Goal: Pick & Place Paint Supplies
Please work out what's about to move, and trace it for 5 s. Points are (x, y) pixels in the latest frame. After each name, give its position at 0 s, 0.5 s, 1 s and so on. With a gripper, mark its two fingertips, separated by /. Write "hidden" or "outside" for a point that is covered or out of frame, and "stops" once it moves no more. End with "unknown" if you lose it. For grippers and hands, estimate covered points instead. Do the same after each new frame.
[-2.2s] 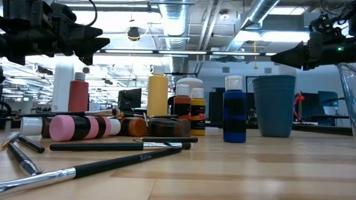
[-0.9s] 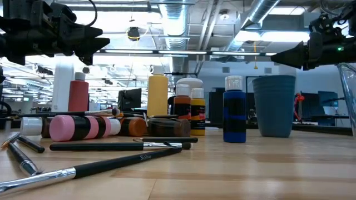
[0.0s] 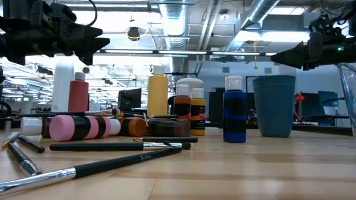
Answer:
robot's left gripper: (110, 41)/(104, 33) (110, 41)/(104, 33) (110, 41)/(104, 33) (109, 37)/(103, 28) (109, 36)/(103, 27) (109, 32)/(103, 22) (103, 6)/outside outside outside outside outside
robot's right gripper: (269, 59)/(270, 60) (269, 59)/(270, 60) (269, 59)/(270, 60) (269, 59)/(270, 60) (269, 59)/(270, 60) (269, 59)/(270, 60) (269, 59)/(270, 60) (269, 59)/(270, 60) (269, 59)/(270, 60) (270, 55)/(270, 56) (284, 11)/(283, 16)

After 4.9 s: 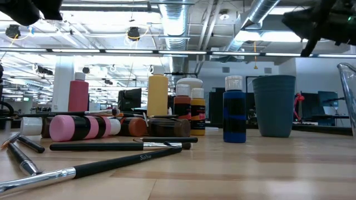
robot's left gripper: outside outside outside outside (102, 25)/(96, 8) (63, 68)/(55, 56) (59, 95)/(49, 91) (53, 105)/(42, 102) (50, 112)/(39, 110) (55, 111)/(44, 109) (48, 115)/(37, 113)
robot's right gripper: (284, 14)/(282, 18) outside outside outside outside outside/(210, 2) (212, 5)/(211, 9) stops

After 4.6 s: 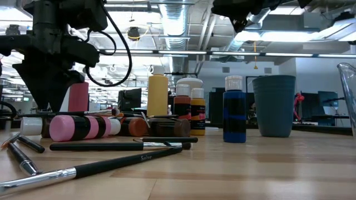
thin black paintbrush with gold ferrule: (87, 116) (87, 116) (87, 116) (87, 116) (88, 116) (95, 94) (100, 71) (110, 47) (114, 42) (114, 39) (117, 39)
robot's left gripper: (55, 111)/(44, 109) (47, 119)/(35, 117) (48, 121)/(36, 120) (45, 121)/(40, 120) (32, 121)/(32, 120) (42, 97)/(41, 97) (43, 73)/(43, 72) (50, 55)/(50, 55) (55, 52)/(54, 52) (53, 51)/(53, 50) (57, 51)/(57, 51)
robot's right gripper: (212, 6)/(211, 10) (213, 6)/(211, 11) (211, 9)/(210, 13) (211, 9)/(210, 13) (211, 9)/(210, 13) (211, 7)/(209, 11) (192, 9)/(191, 14) (165, 20)/(164, 25) (154, 12)/(152, 20) (151, 21)/(150, 38) (152, 28)/(151, 41)

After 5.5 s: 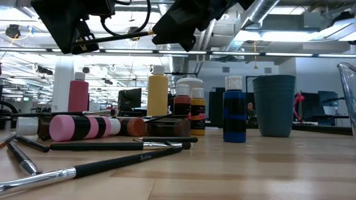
robot's left gripper: (63, 51)/(63, 50) (64, 51)/(64, 51) (100, 24)/(96, 16) outside outside outside outside outside outside outside outside
robot's right gripper: (154, 33)/(153, 41) (155, 39)/(155, 40) (156, 42)/(156, 42) (155, 14)/(155, 14) outside outside outside outside outside outside outside

